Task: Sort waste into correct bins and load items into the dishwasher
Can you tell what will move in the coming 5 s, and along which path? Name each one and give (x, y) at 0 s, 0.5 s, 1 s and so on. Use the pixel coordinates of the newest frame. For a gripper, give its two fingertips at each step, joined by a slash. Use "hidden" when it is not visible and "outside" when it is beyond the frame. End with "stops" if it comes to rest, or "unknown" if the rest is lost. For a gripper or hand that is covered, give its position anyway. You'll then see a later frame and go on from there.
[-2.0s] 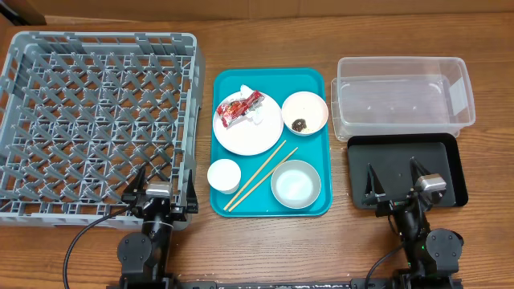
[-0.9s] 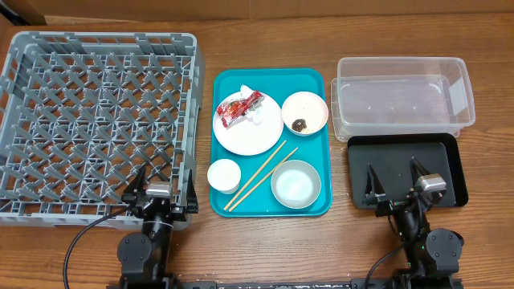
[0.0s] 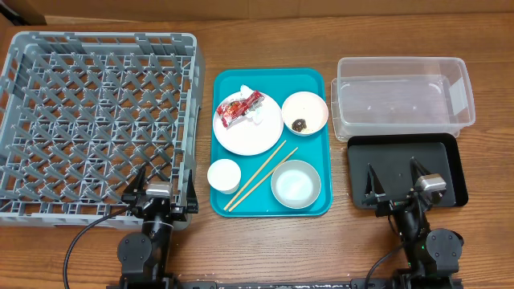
robot's right gripper: (369, 165)/(410, 159) (369, 165)/(410, 159) (369, 165)/(410, 159) (369, 165)/(410, 159) (369, 165)/(410, 159) (369, 165)/(410, 159) (367, 166)/(408, 159) (363, 169)/(404, 158) (368, 115)/(410, 105) (330, 56)/(363, 49) (255, 87)/(293, 74)

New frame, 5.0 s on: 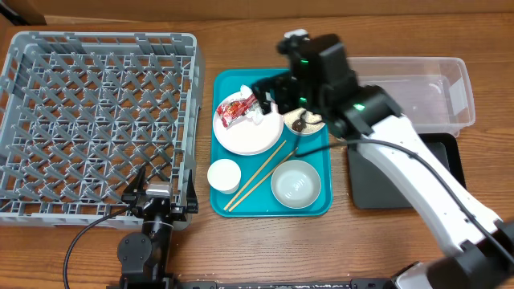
red snack wrapper: (239, 108) (239, 108) (239, 108) (241, 109) (243, 101) (262, 77) (338, 60) (360, 93) (357, 100) stops
crumpled white napkin: (251, 105) (251, 105) (251, 105) (252, 105) (252, 97) (271, 69) (352, 50) (383, 94) (376, 103) hidden (376, 103)
robot's right gripper: (255, 87)/(293, 74) (242, 94)/(277, 84) (242, 108)/(273, 99) (244, 113)/(264, 108) (254, 112)/(256, 111) (269, 74)/(270, 74) (373, 61)/(373, 61) (383, 80)/(403, 87) (357, 65)/(385, 75) (280, 84)/(304, 88) (282, 100)/(301, 103)

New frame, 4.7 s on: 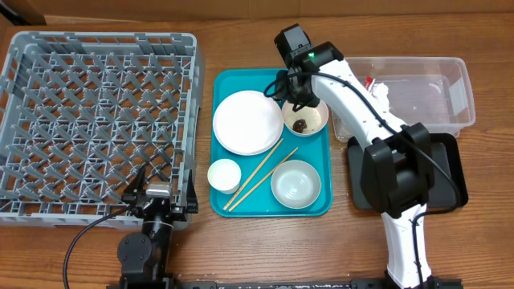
pink bowl: (304, 114) (305, 118) (306, 122) (306, 122) (307, 117) (313, 113) (327, 117) (365, 142) (376, 147) (382, 149) (388, 151)
brown food scrap: (300, 126) (300, 129) (300, 133) (301, 133) (305, 128) (312, 124) (327, 128) (364, 154) hidden hidden hidden
white rice: (305, 117) (306, 121) (306, 125) (306, 126) (308, 121) (313, 117) (327, 121) (365, 147) (379, 159) (390, 169) (400, 178)
robot's right gripper: (282, 95)/(303, 99) (285, 105)/(298, 106) (285, 112)/(290, 113) (284, 117)/(289, 117) (286, 118)/(286, 118) (291, 102)/(291, 102) (302, 101)/(302, 101) (347, 134)/(347, 134) (359, 147)/(359, 147) (377, 158)/(377, 158) (395, 146)/(395, 146)

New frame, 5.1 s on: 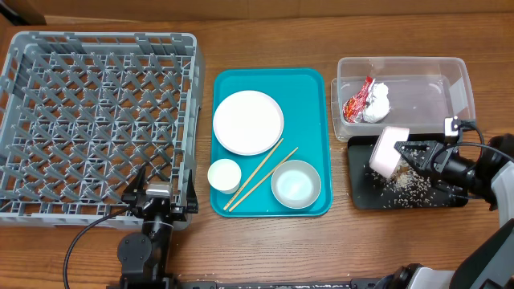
pink bowl: (389, 151) (397, 152) (403, 150) (400, 156) (385, 129) (324, 105) hidden hidden hidden (296, 88) (296, 88)
white rice: (402, 180) (390, 178) stops
robot's right gripper: (394, 146)/(394, 146) (406, 149)/(406, 149) (413, 147)/(413, 147) (410, 151)/(410, 151) (385, 128)/(385, 128) (294, 97)/(294, 97) (285, 106)/(285, 106) (281, 96)/(281, 96) (276, 103)/(292, 97) (271, 114)/(291, 115) (262, 150)/(276, 152)

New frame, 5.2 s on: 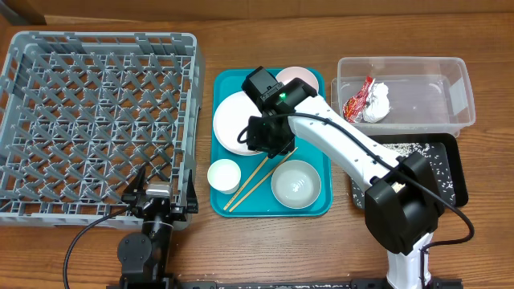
white cup: (224, 176) (224, 176) (226, 175) (229, 174) (231, 170) (269, 107) (271, 118) (258, 120) (245, 122) (237, 127) (233, 130)
robot's left gripper: (145, 168)/(189, 171) (145, 168)/(189, 171) (143, 168)/(187, 171) (139, 178)/(176, 168) (144, 166)/(180, 155) (197, 178)/(213, 161) (220, 169)/(225, 151) (243, 148)/(239, 134) (244, 153)/(239, 131) (243, 147)/(238, 126) (240, 143)/(233, 120)
robot's right gripper: (253, 149)/(268, 151) (243, 155)/(260, 155) (232, 169)/(249, 168) (238, 168)/(253, 167) (247, 169)/(247, 169) (288, 109)/(288, 109) (287, 120)/(287, 120) (286, 114)/(286, 114) (258, 122)/(258, 122) (250, 129)/(250, 129) (249, 131)/(249, 131)

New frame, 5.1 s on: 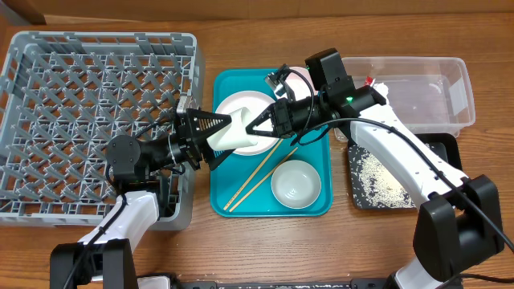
white cup: (232, 131) (232, 133) (231, 138) (233, 143) (235, 144) (190, 108) (151, 73) (136, 93) (153, 153) (161, 175) (161, 180)
robot's left gripper: (239, 143)/(231, 120) (238, 145)/(233, 127) (238, 151)/(234, 134) (239, 155)/(236, 143) (238, 155)/(236, 145) (195, 116)/(192, 112) (151, 82)/(151, 70) (128, 115)/(143, 100) (134, 164)/(157, 154) (147, 179)/(169, 169) (144, 188)/(172, 174)
robot's right gripper: (249, 131)/(249, 131) (245, 134)/(245, 134) (245, 137)/(245, 137) (247, 141)/(247, 141) (246, 141)/(252, 135) (277, 121)/(295, 119) (278, 123)/(298, 121) stops

